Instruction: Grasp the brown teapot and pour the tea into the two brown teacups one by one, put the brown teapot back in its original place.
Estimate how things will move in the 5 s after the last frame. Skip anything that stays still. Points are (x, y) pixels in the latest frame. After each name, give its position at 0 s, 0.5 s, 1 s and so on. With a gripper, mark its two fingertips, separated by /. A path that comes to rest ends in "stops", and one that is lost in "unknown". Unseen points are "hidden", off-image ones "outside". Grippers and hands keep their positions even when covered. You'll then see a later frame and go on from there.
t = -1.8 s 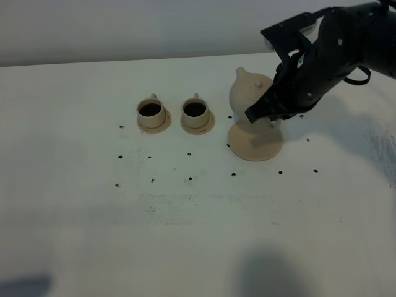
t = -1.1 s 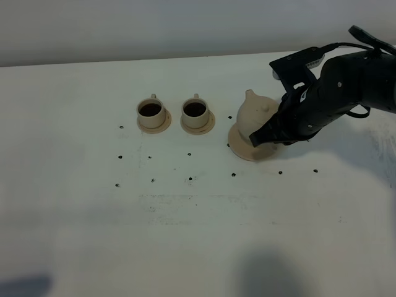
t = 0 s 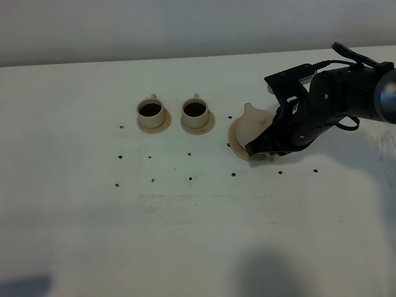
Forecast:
black robot gripper: (269, 153)/(277, 153) (269, 153)/(277, 153) (269, 151)/(277, 150) (266, 147)/(274, 147) (263, 148)/(273, 148) (260, 151)/(273, 150) (257, 144)/(274, 145) (267, 120)/(293, 123) (319, 128)/(347, 131) (383, 166)/(395, 165) outside

